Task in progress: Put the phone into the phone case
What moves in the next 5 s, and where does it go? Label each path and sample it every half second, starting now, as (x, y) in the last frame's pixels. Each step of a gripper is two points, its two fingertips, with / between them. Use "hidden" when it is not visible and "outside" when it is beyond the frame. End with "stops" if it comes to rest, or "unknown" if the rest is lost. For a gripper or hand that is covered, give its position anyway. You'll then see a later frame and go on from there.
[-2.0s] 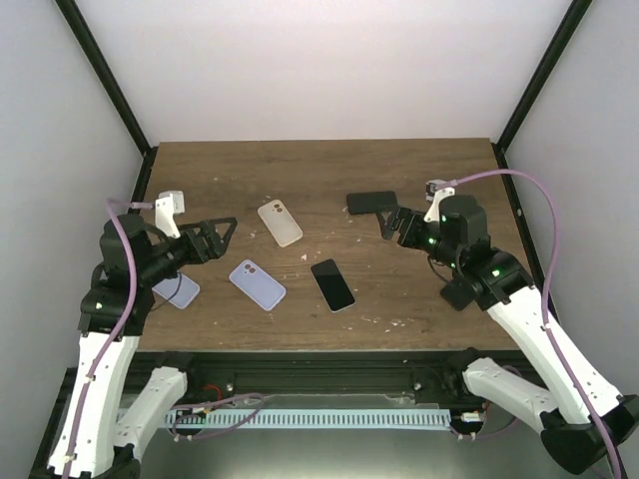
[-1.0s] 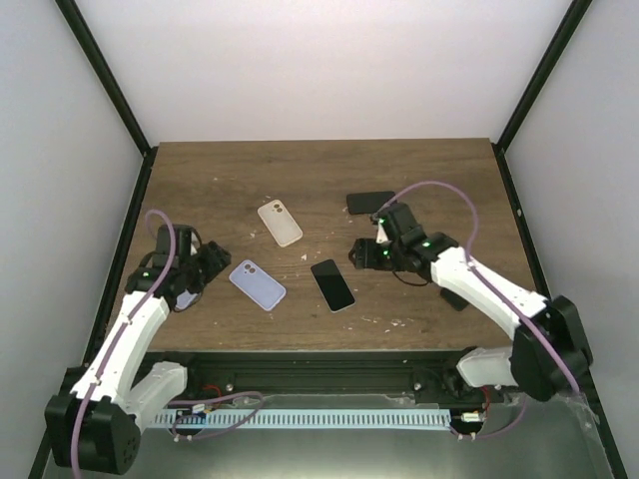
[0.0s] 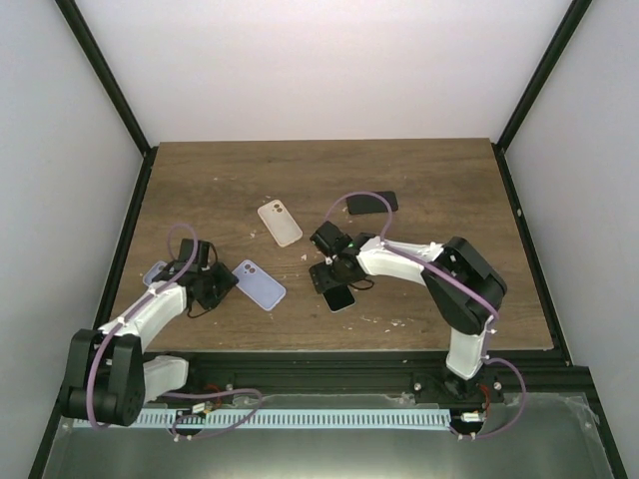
black phone: (332, 285) (335, 287) (349, 297) (337, 285) (326, 294) (318, 291) (318, 289) (310, 281) (267, 273) (254, 270) (257, 263)
lavender phone case: (258, 285) (259, 285) (271, 283) (283, 286) stops
robot's left gripper: (225, 291)/(237, 278) (231, 285)/(239, 276) (258, 270)/(258, 270) (265, 251)/(280, 245) (280, 254)/(288, 249) (285, 280)/(291, 277) (288, 280)/(289, 280) (285, 274)/(286, 274) (248, 264)/(249, 263) (236, 277)/(237, 276) (243, 272)/(244, 271)
robot's right gripper: (316, 285)/(344, 276) (318, 286)/(342, 275) (336, 298)/(360, 286) (323, 288)/(342, 268) (314, 315)/(313, 281) (308, 307)/(305, 274) (308, 305)/(305, 272) (305, 289)/(321, 246) (300, 264)/(329, 250) (304, 273)/(315, 273) (292, 276)/(302, 280)

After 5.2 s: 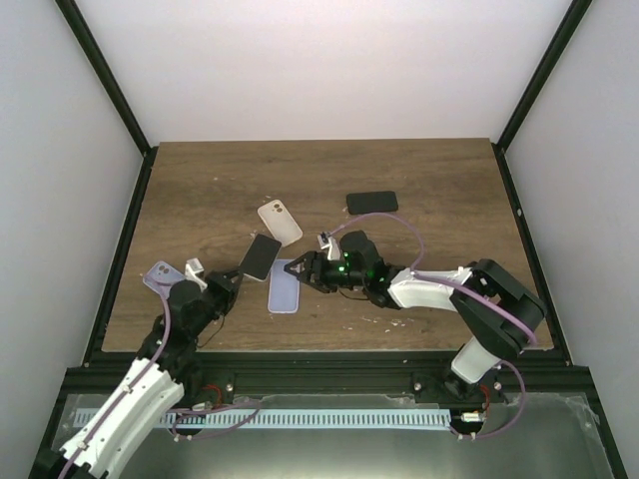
black phone: (260, 258) (264, 252) (271, 253) (280, 255) (288, 267) (284, 278) (282, 280) (281, 281) (283, 283) (285, 283) (290, 283)
robot's left gripper: (242, 269)/(242, 268) (247, 270)/(247, 269) (250, 271)/(250, 270) (250, 280)/(251, 267) (247, 283)/(265, 269) (259, 284)/(274, 274) (261, 286)/(275, 277) (266, 283)/(279, 275) (268, 280)/(280, 272) (271, 281)/(281, 273) (275, 284)/(283, 277)
robot's right gripper: (285, 268)/(297, 276) (273, 257)/(281, 263) (275, 255)/(282, 262) (288, 255)/(290, 256) (299, 270)/(300, 270) (292, 277)/(294, 277) (290, 277)/(293, 279) (289, 278)/(291, 279) (291, 280)/(293, 281) (291, 281)/(295, 283) (297, 275)/(305, 277)

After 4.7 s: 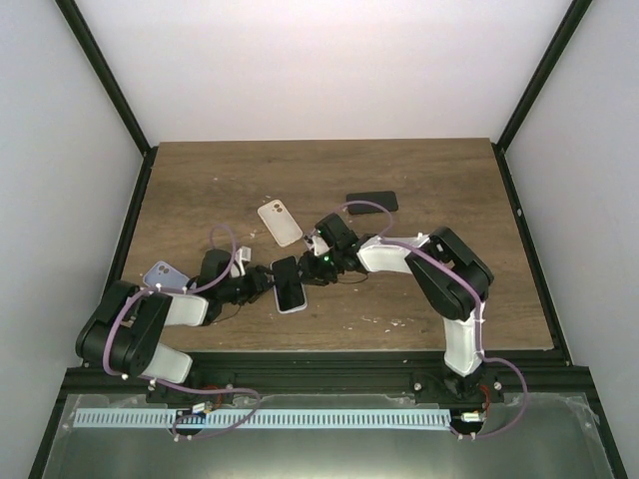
robot's left gripper: (272, 283)/(281, 275) (275, 285)/(283, 278) (279, 285)/(285, 281) (281, 287)/(286, 283) (275, 287)/(281, 281) (279, 287)/(282, 283) (279, 286)/(283, 281) (278, 287)/(283, 281) (282, 294)/(287, 288) stops
robot's right gripper: (292, 278)/(300, 280) (300, 276)/(308, 277) (304, 279)/(306, 279) (303, 280)/(309, 281) (297, 282)/(312, 285) (293, 276)/(306, 283) (295, 279)/(306, 288) (294, 274)/(303, 284) stops

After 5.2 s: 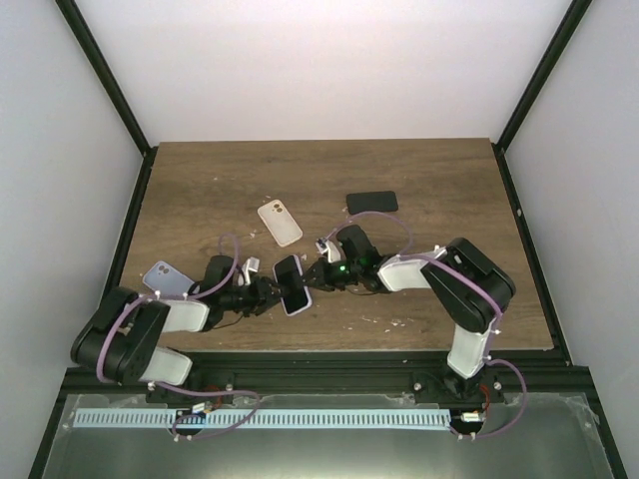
black phone: (292, 284) (292, 265) (292, 263) (293, 265) (295, 272) (296, 273) (296, 268) (295, 261) (297, 265) (306, 277) (314, 289)
lavender phone case: (293, 285) (292, 266) (292, 263) (293, 265) (295, 272) (296, 273) (296, 268) (295, 261) (297, 265) (306, 277) (314, 289)
robot's left gripper: (282, 297)/(289, 290) (271, 264)/(279, 257) (279, 263)/(281, 261) (284, 263)/(284, 263) (286, 270)/(286, 270) (287, 268)/(288, 269) (286, 265)/(287, 265) (285, 258)/(286, 257) (283, 259)/(287, 258) (261, 255)/(281, 250) (247, 262)/(271, 254)
robot's right gripper: (299, 282)/(301, 282) (304, 263)/(305, 263) (304, 262)/(304, 262) (304, 265)/(305, 265) (302, 250)/(305, 250) (305, 246)/(306, 246) (308, 270)/(313, 270) (312, 282)/(313, 282) (314, 283)/(314, 283) (320, 292)/(321, 293) (326, 304)/(328, 305)

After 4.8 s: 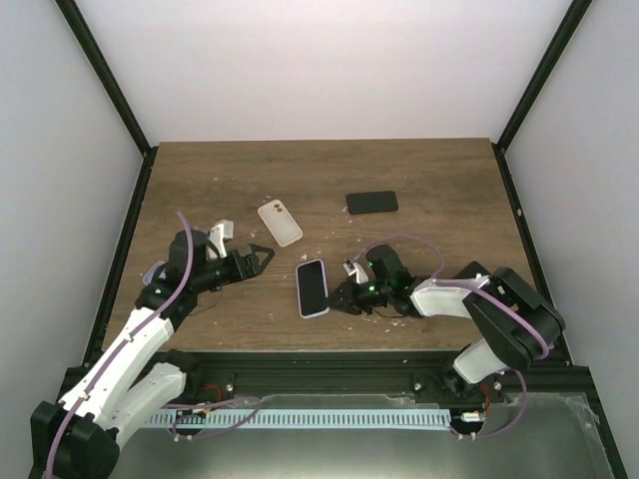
black phone: (466, 285) (466, 285) (466, 285) (466, 285) (466, 284) (465, 283) (459, 276) (449, 273) (436, 273) (427, 271) (420, 271)
robot's left gripper: (249, 260)/(273, 252) (246, 262)/(270, 254) (245, 263)/(269, 255) (242, 263)/(267, 258) (244, 265)/(269, 260) (244, 265)/(269, 259) (243, 264)/(268, 258) (245, 265)/(267, 256) (252, 245)/(267, 234) (248, 197)/(268, 187) (260, 201)/(277, 192)
robot's right gripper: (324, 303)/(326, 304) (327, 302)/(333, 306) (331, 273)/(358, 288) (399, 260)/(428, 285) (455, 263)/(480, 292) (454, 266)/(480, 293) (449, 260)/(476, 283) (442, 262)/(465, 278) (427, 263)/(450, 278) (416, 261)/(440, 275) (409, 260)/(432, 274)

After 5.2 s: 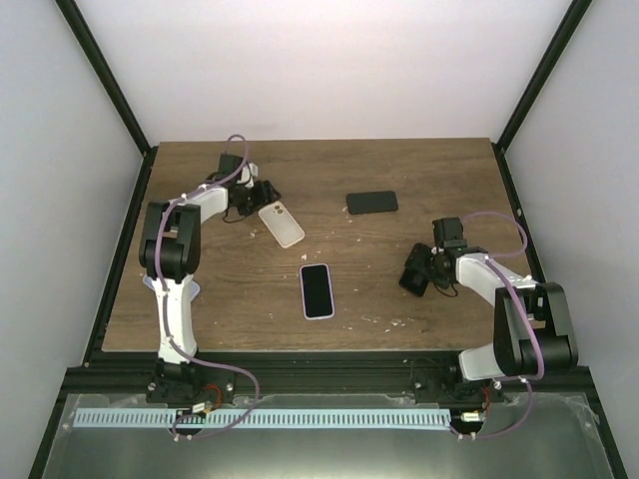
black phone: (316, 291) (316, 291) (316, 291) (316, 291) (322, 298) (328, 307) (335, 313) (342, 316) stops
lavender phone case: (316, 291) (316, 291) (316, 291) (316, 291) (322, 298) (328, 307) (335, 313) (342, 317) stops
beige phone case: (282, 225) (304, 240) (307, 241) (307, 241) (324, 254) (332, 264) (325, 264) (312, 260) (299, 271) stops
black phone: (418, 271) (415, 271) (410, 272) (404, 273) (405, 271) (406, 270) (403, 270) (397, 268) (368, 264) (334, 256) (309, 258)
robot's left gripper: (262, 205)/(277, 196) (279, 253)/(293, 243) (276, 229)/(293, 223) (283, 233)/(298, 231) (300, 242)/(308, 240) (318, 250)/(327, 248) (305, 266)/(313, 266) (297, 269)/(297, 269) (282, 281)/(286, 280) (264, 266)/(283, 254) (232, 266)/(254, 246)
robot's right gripper: (408, 261)/(431, 274) (406, 261)/(428, 275) (395, 264)/(418, 275) (393, 264)/(416, 276) (393, 262)/(417, 274) (395, 261)/(418, 273) (395, 260)/(419, 272) (385, 260)/(409, 271) (356, 256)/(380, 264) (322, 251)/(347, 256) (289, 256)/(314, 259)

